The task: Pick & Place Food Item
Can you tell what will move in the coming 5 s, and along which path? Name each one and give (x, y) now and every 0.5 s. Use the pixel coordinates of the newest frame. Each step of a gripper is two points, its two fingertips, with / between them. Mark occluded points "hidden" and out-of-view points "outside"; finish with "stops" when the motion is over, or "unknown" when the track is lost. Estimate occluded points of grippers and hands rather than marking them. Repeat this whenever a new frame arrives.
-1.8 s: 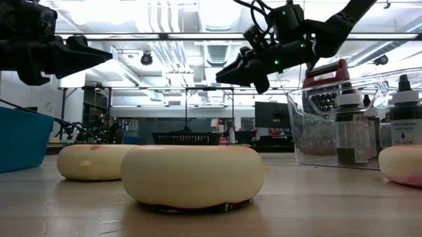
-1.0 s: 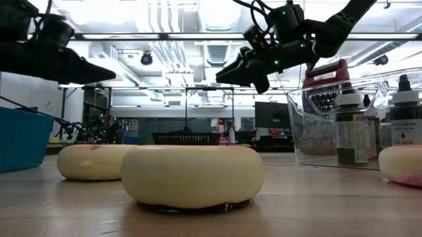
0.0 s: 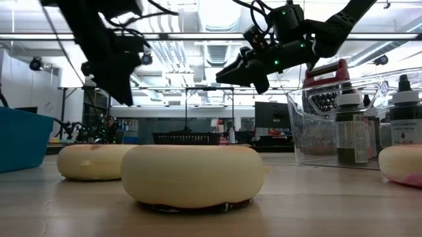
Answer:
red snack packet: hidden hidden hidden hidden hidden hidden (89, 150) (94, 147) (106, 139) (128, 117) (144, 97)
robot's left gripper: (125, 102)/(132, 105) (119, 127)/(131, 130) (109, 133)/(123, 138) (115, 140)/(124, 151) (106, 144)/(116, 156) (101, 144)/(110, 155) (101, 150)/(104, 154) (107, 150)/(107, 150) (123, 123)/(123, 123) (134, 90)/(134, 90) (143, 69)/(143, 69)

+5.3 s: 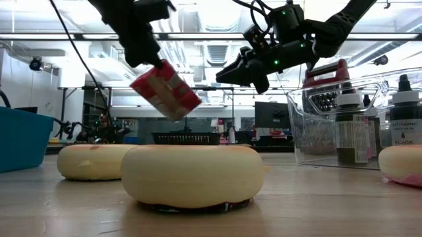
red snack packet: (166, 91) (185, 104) (192, 118) (190, 120) (188, 122) (194, 128) (208, 143) (215, 152) stops
black plastic basket: (187, 144) (187, 144) (193, 144) (195, 144) (196, 144) (199, 143) (204, 136) (207, 132) stops
robot's left gripper: (161, 65)/(161, 65) (175, 75)/(175, 75) (179, 94)/(179, 94) (175, 100)/(175, 100) (177, 98)/(177, 99) (184, 83)/(185, 87) (183, 75)/(185, 79) (183, 76)/(185, 79) (183, 76)/(184, 79) (182, 77)/(185, 79) (177, 94)/(179, 97)

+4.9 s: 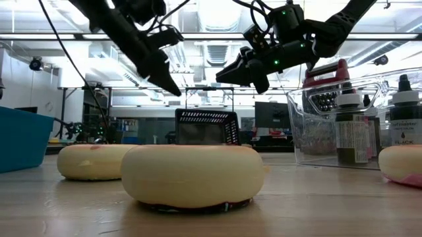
red snack packet: (215, 152) (215, 152) (215, 152) (215, 152) (228, 152) stops
black plastic basket: (207, 132) (207, 132) (207, 133) (206, 133) (206, 125) (201, 124) (196, 122) (190, 131) (186, 138) (184, 143) (183, 144)
robot's left gripper: (176, 91)/(179, 94) (184, 103)/(188, 110) (185, 110)/(190, 118) (184, 114)/(187, 118) (182, 114)/(182, 114) (173, 107)/(173, 107) (168, 115)/(168, 114) (160, 129)/(161, 129) (159, 131)/(161, 129) (156, 123)/(164, 118) (170, 84)/(169, 88)

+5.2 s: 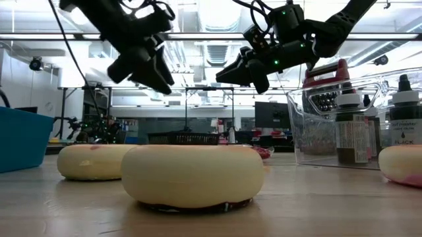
red snack packet: (229, 152) (229, 152) (229, 152) (229, 152) (229, 152) (228, 152) (227, 152) (225, 151) (222, 137) (212, 119) (194, 96)
toy donut with green-streaked icing: (102, 163) (102, 163) (102, 163) (102, 163) (106, 155) (111, 150) (114, 148) (116, 146) (105, 163) stops
robot's left gripper: (173, 83)/(169, 92) (183, 96)/(178, 107) (183, 106)/(172, 116) (182, 129)/(167, 146) (184, 142)/(169, 160) (187, 143)/(175, 160) (184, 151)/(178, 158) (184, 152)/(184, 152) (189, 118)/(189, 118) (186, 88)/(186, 88) (183, 55)/(183, 55)

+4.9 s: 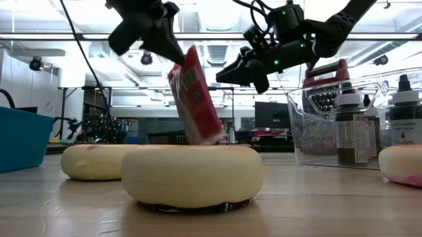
red snack packet: (195, 97) (187, 91) (181, 89) (189, 92) (191, 96) (190, 105) (191, 108) (191, 113) (191, 116) (190, 118) (188, 119)
robot's left gripper: (184, 62)/(184, 62) (173, 48)/(173, 48) (175, 61)/(175, 61) (180, 66)/(180, 66) (183, 70)/(183, 70) (184, 79)/(184, 79) (185, 81)/(185, 81) (186, 86)/(186, 86) (183, 94)/(183, 94) (181, 97)/(181, 97) (177, 98)/(177, 98)

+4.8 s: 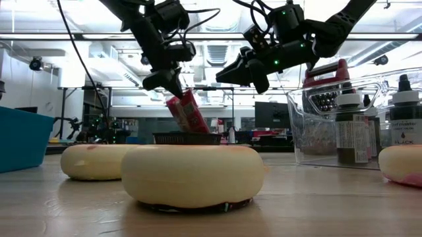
red snack packet: (189, 119) (188, 120) (185, 121) (179, 127) (176, 130) stops
robot's left gripper: (180, 97)/(180, 97) (178, 97)/(178, 98) (173, 100)/(172, 101) (169, 103)/(165, 105) (169, 103)/(162, 105) (178, 71)/(172, 73) (182, 53)/(177, 55) (182, 37)/(178, 36) (145, 28)/(138, 20) (122, 59)/(113, 47) (124, 82)/(111, 72)

